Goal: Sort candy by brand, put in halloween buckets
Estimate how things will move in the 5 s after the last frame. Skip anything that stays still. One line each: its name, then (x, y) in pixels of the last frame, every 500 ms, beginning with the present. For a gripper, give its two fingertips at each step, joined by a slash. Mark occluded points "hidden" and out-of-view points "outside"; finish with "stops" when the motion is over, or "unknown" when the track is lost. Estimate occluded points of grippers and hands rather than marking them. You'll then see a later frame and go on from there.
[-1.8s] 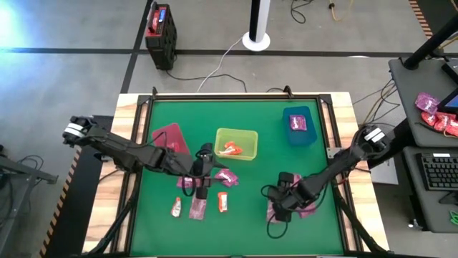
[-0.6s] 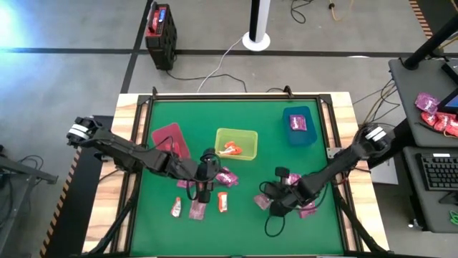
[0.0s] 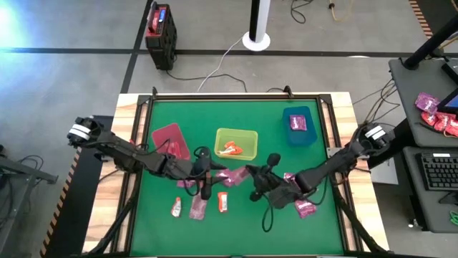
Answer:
pinkish-red candy packet: (240, 174) (239, 170) (238, 166) (237, 162) (235, 164) (233, 167) (231, 168) (214, 159) (185, 145) (174, 143) hidden
robot's left gripper: (227, 169)/(228, 178) (228, 169)/(229, 177) (231, 161)/(233, 169) (228, 158)/(231, 165) (229, 159)/(231, 167) (229, 160)/(231, 167) (230, 165)/(230, 165) (216, 155)/(216, 155) (173, 135)/(173, 135) (166, 139)/(166, 139) (170, 137)/(170, 137)
robot's right gripper: (246, 165)/(246, 165) (244, 158)/(244, 158) (242, 158)/(242, 158) (242, 158)/(242, 158) (241, 159)/(241, 159) (239, 162)/(239, 162) (238, 162)/(239, 161) (238, 151)/(243, 143) (240, 142)/(245, 134) stops

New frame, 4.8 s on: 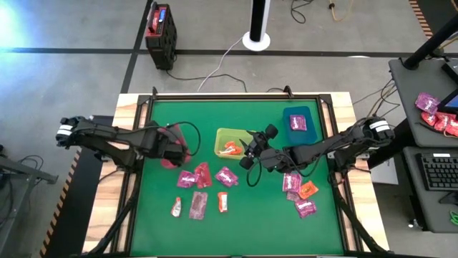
purple candy packet: (292, 182) (292, 182) (292, 182) (290, 183) (288, 183) (286, 184) (281, 183) (273, 182) (273, 182) (272, 181) (271, 169)
robot's left gripper: (171, 139)/(171, 139) (172, 138)/(175, 141) (195, 146)/(199, 154) (207, 168)/(208, 177) (204, 167)/(205, 176) (203, 163)/(205, 172) stops
robot's right gripper: (240, 139)/(246, 131) (240, 141)/(245, 134) (251, 163)/(254, 157) (300, 175)/(306, 170) (297, 179)/(304, 175) (289, 181)/(295, 178) (286, 176)/(286, 176) (277, 170)/(277, 170) (275, 176)/(279, 172) (273, 178)/(277, 174) (273, 169)/(273, 169)

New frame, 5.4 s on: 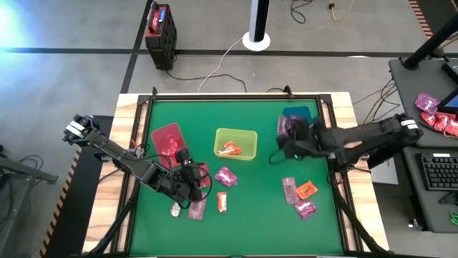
purple candy packet: (285, 126) hidden hidden (301, 130) stops
robot's left gripper: (206, 165)/(209, 173) (206, 165)/(209, 173) (206, 173)/(208, 181) (209, 176)/(210, 185) (206, 184)/(207, 193) (205, 182)/(207, 190) (205, 178)/(206, 186) (205, 178)/(206, 185) (206, 177)/(207, 182) (208, 180)/(208, 180) (181, 153)/(181, 153)
robot's right gripper: (289, 122)/(289, 122) (302, 117)/(303, 117) (294, 119)/(301, 116) (274, 142)/(280, 136) (266, 169)/(270, 161) stops

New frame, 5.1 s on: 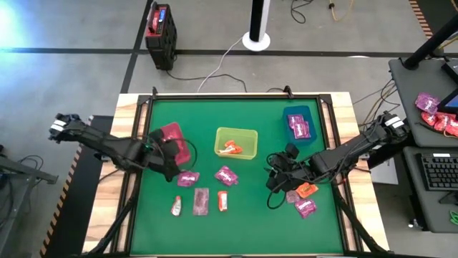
pinkish-red candy packet: (290, 190) (290, 190) (290, 190) (290, 190) (287, 190) (274, 193) (261, 195) (250, 198) (247, 203) (244, 203) (242, 201)
robot's left gripper: (177, 150)/(177, 150) (174, 151)/(174, 151) (172, 147)/(175, 153) (198, 157)/(199, 165) (200, 159)/(202, 167) (204, 161)/(205, 170) (208, 167)/(208, 176) (227, 186)/(225, 195) (239, 195)/(236, 204) (242, 197)/(241, 201) (238, 193)/(238, 193)
robot's right gripper: (264, 168)/(269, 160) (264, 169)/(268, 160) (263, 169)/(268, 160) (272, 188)/(277, 182) (285, 188)/(292, 182) (284, 188)/(287, 186) (278, 184)/(278, 183) (244, 199)/(244, 199) (242, 203)/(242, 203) (242, 203)/(241, 202) (241, 196)/(240, 194)

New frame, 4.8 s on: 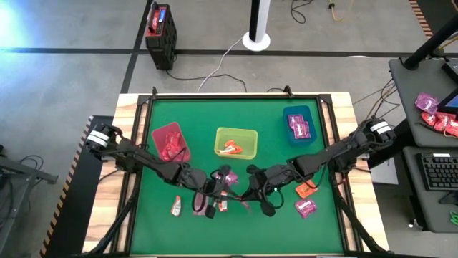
pinkish-red candy packet: (242, 201) hidden hidden hidden hidden (173, 148) stops
robot's left gripper: (241, 198)/(241, 198) (221, 173)/(221, 173) (177, 141)/(177, 141) (172, 136)/(177, 142) (186, 147)/(192, 156) (192, 167)/(197, 178) (191, 166)/(196, 177) (189, 167)/(194, 177) (189, 168)/(194, 178) (189, 169)/(193, 179) (188, 190)/(189, 201)
robot's right gripper: (241, 199)/(240, 199) (243, 187)/(242, 180) (242, 188)/(241, 180) (241, 184)/(241, 176) (240, 181)/(242, 174) (232, 191)/(237, 186) (219, 205)/(226, 197) (219, 207)/(229, 198) (221, 206)/(226, 202) (224, 203)/(227, 200) (229, 155)/(231, 152)

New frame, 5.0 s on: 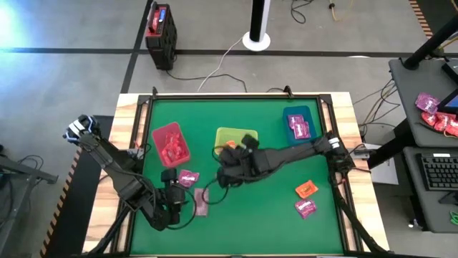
purple candy packet: hidden (226, 176) (226, 176) (226, 176) (226, 176) (226, 176) (226, 176) (225, 176) (224, 178) (233, 175) (267, 144)
robot's left gripper: (188, 190)/(189, 201) (194, 195)/(195, 206) (195, 196)/(196, 207) (196, 195)/(197, 206) (199, 188)/(200, 199) (198, 184)/(199, 194) (197, 176)/(199, 186) (198, 167)/(200, 176) (198, 166)/(201, 175) (198, 167)/(200, 176) (199, 181)/(200, 191)
robot's right gripper: (229, 155)/(231, 152) (233, 143)/(235, 139) (235, 140)/(238, 135) (235, 149)/(240, 140) (232, 189)/(235, 178) (224, 194)/(228, 184) (226, 188)/(231, 178) (228, 184)/(233, 175) (228, 184)/(230, 180) (231, 183)/(231, 183) (266, 145)/(266, 145)

